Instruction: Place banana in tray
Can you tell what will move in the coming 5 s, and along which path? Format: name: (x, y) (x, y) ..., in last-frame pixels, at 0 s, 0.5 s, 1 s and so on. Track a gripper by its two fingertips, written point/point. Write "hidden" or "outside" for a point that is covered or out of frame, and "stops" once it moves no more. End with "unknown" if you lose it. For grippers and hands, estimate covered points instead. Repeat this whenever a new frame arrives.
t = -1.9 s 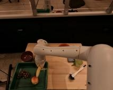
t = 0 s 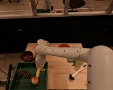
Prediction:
yellow banana: (38, 72) (38, 72) (38, 72) (42, 70) (41, 70) stops
robot's right gripper: (39, 69)/(38, 69) (40, 69)/(37, 69) (44, 70)/(33, 68) (45, 70)/(32, 67) (45, 70)/(32, 68) (45, 70)/(32, 68) (45, 70)/(32, 67) stops

